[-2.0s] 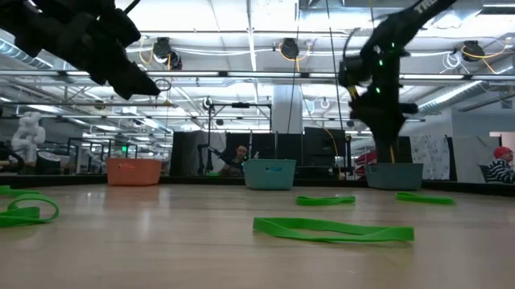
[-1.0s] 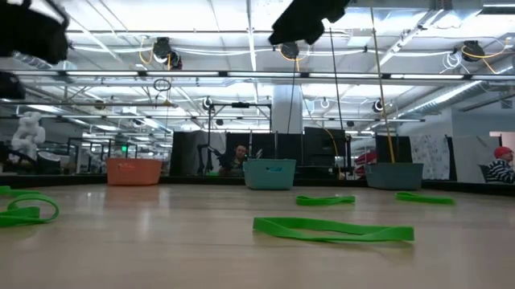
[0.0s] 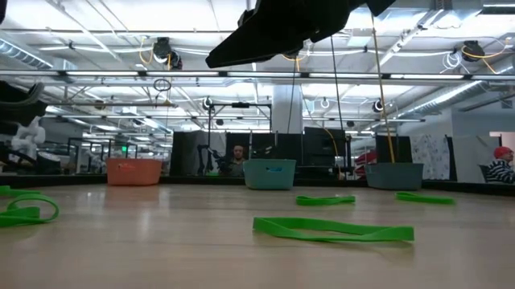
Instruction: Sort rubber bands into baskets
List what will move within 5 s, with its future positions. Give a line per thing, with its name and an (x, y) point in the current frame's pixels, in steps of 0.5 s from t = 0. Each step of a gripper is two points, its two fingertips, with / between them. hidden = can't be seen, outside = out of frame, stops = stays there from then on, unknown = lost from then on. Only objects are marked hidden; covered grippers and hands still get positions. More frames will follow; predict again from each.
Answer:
green rubber band: hidden hidden (105, 40) (152, 25) (160, 22) (171, 34) (238, 77) (313, 117) (355, 143) (389, 163) hidden
robot's left gripper: outside outside (110, 48)/(109, 48) (162, 31)/(162, 31) (172, 8)/(172, 8) (171, 24)/(165, 15) (155, 79)/(144, 70) (97, 116)/(83, 114) (96, 114)/(84, 108) (88, 117)/(74, 110) (74, 122)/(56, 112)
robot's right gripper: (215, 56)/(211, 61) (215, 46)/(209, 52) outside/(185, 4) outside outside (171, 10)/(171, 11) (234, 60)/(234, 60) (320, 109)/(320, 109) (372, 146)/(372, 146) (383, 162)/(384, 162) (383, 163)/(390, 160)

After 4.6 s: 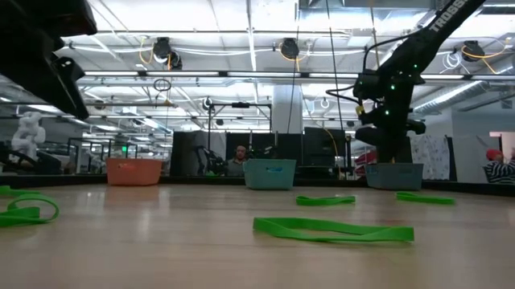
green rubber band: (24, 211) (24, 211) (24, 211) (24, 211) (25, 211) (41, 158) (91, 53) (171, 44) (173, 39) (175, 27) (164, 32)
robot's left gripper: (86, 118)/(71, 110) (68, 123)/(49, 112) (6, 144)/outside outside outside outside (60, 27)/(59, 27) (150, 26)/(150, 25) (151, 18)/(151, 18) outside outside
robot's right gripper: (383, 163)/(385, 162) (380, 157)/(388, 155) (326, 84)/(330, 92) (311, 26)/(306, 42) (300, 28)/(292, 45) (300, 25)/(293, 43) outside outside/(207, 1) outside/(187, 10) outside/(187, 11) (189, 8)/(189, 8)

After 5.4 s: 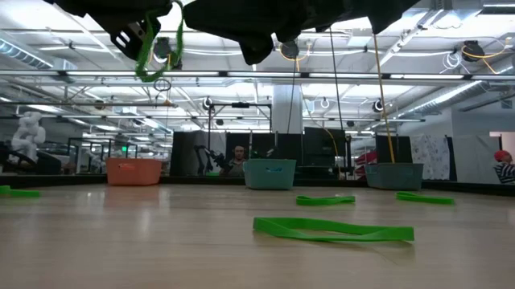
green rubber band: (159, 40) (168, 38) (190, 48) (232, 75) (273, 103) (341, 136) hidden hidden hidden hidden hidden
robot's left gripper: (168, 4)/outside (164, 3)/outside (176, 6)/(173, 2) (178, 6)/(175, 1) (169, 67)/(153, 44) (118, 139)/(105, 132) (120, 140)/(108, 133) (116, 140)/(103, 132) (99, 145)/(82, 134) outside outside
robot's right gripper: (191, 14)/(190, 17) (193, 13)/(191, 37) (188, 4)/(187, 20) (191, 26)/(191, 26) (240, 74)/(240, 74) (350, 129)/(350, 129) (385, 157)/(385, 157) (388, 167)/(390, 166) (380, 156)/(389, 153) (335, 88)/(338, 97) (334, 73)/(333, 83)

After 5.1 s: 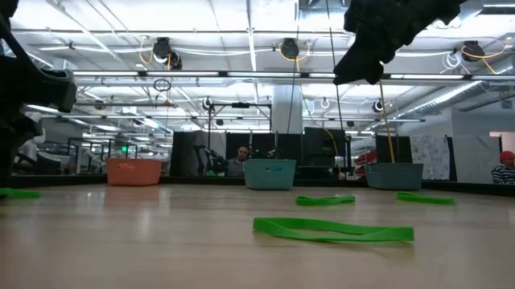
green rubber band: (14, 192) (17, 193) (76, 112) (144, 56) (186, 25) (187, 31) (202, 44) (273, 86) (344, 128) (387, 158) hidden
robot's left gripper: outside outside (76, 107)/(75, 107) (169, 9)/(169, 8) outside outside (188, 23)/outside (173, 97)/(163, 92) (189, 79)/(188, 73) (191, 54)/(192, 46) (192, 48)/(191, 39)
robot's right gripper: (334, 72)/(333, 82) (327, 63)/(326, 74) (288, 45)/(281, 59) (239, 5)/(233, 22) (196, 20)/(195, 37) (190, 46)/(190, 46) (201, 52)/(201, 52) (306, 104)/(306, 104) (370, 134)/(370, 134) (389, 151)/(389, 151) (388, 153)/(395, 151)

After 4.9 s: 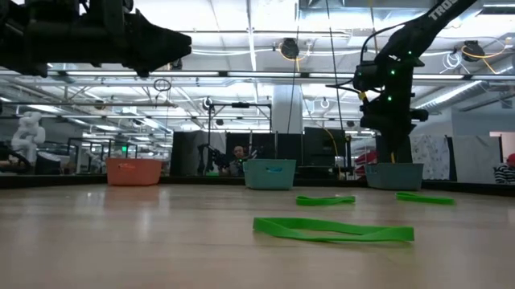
green rubber band: (325, 201) (325, 201) (325, 201) (325, 201) (325, 201) (323, 201) (328, 142) (346, 115) (369, 135) (383, 149) (385, 153)
robot's left gripper: (192, 49)/(191, 40) (192, 39)/(187, 28) (192, 47)/(191, 37) (192, 47)/(191, 38) (192, 51)/(191, 42) stops
robot's right gripper: (389, 153)/(394, 151) (365, 144)/(375, 148) (344, 97)/(345, 113) (351, 115)/(333, 124) (309, 169)/(293, 171) (314, 205)/(302, 202) (297, 150)/(297, 150) (350, 101)/(350, 101) (377, 123)/(377, 123) (390, 145)/(390, 145) (388, 149)/(388, 149)

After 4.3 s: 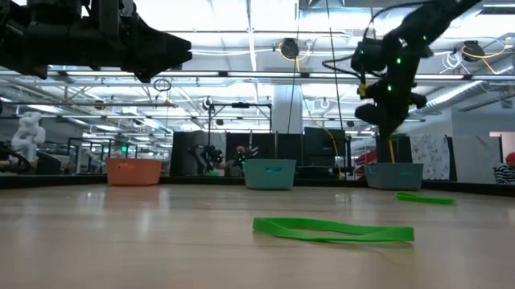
green rubber band: (332, 230) (332, 230) (332, 230) (332, 230) (332, 230) (332, 230) (332, 230) (332, 230) (332, 229) (330, 226) (341, 156)
robot's left gripper: (193, 54)/(191, 45) (193, 54)/(191, 45) (193, 54)/(191, 45) (193, 54)/(191, 45) (193, 54)/(191, 45) (193, 53)/(190, 43) (202, 58)/(195, 48) (178, 25)/(155, 11) (172, 32)/(145, 16) (177, 32)/(149, 15) (177, 32)/(149, 16)
robot's right gripper: (382, 138)/(382, 138) (392, 151)/(392, 151) (386, 148)/(388, 148) (381, 149)/(390, 147) (343, 137)/(349, 143) (343, 69)/(334, 88) outside/(350, 20) (321, 112)/(289, 124) (289, 234)/(261, 221) (278, 243)/(276, 242) (296, 113)/(296, 113)

